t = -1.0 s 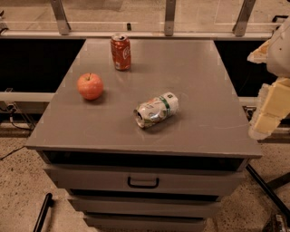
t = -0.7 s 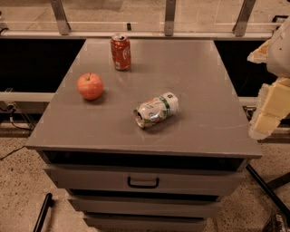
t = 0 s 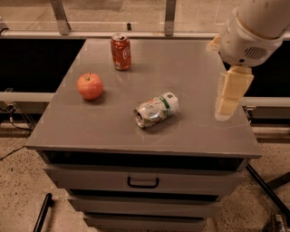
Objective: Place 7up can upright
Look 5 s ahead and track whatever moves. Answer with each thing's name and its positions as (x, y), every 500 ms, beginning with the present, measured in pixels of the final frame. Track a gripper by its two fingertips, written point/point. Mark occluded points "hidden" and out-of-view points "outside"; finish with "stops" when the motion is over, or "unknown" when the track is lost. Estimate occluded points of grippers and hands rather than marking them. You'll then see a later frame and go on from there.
white and green 7up can: (156, 110) (156, 110) (156, 110) (156, 109) (156, 105) (156, 102) (165, 88) (178, 73) (185, 66) (184, 67) (183, 72)
robot gripper: (222, 117)/(208, 48) (191, 119)/(174, 59) (172, 126)/(152, 70) (160, 128)/(140, 78) (156, 124)/(140, 84) (152, 119)/(140, 89) (159, 103)/(151, 75) (169, 84)/(165, 56) (175, 74)/(176, 48) (174, 70)/(178, 48) (174, 74)/(177, 54)

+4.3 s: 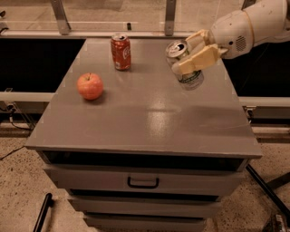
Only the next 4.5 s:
white and green 7up can: (184, 65) (184, 70) (183, 76) (182, 81) (180, 86) (178, 92) (178, 93) (175, 95) (173, 97) (173, 97)
robot gripper: (174, 69)/(178, 46) (174, 73)/(177, 52) (173, 77)/(177, 57) (173, 81)/(176, 63) (172, 87)/(176, 69) (171, 92)/(175, 75) (171, 94)/(175, 77) (168, 96)/(173, 78) (166, 99)/(172, 77) (187, 110)/(191, 74)

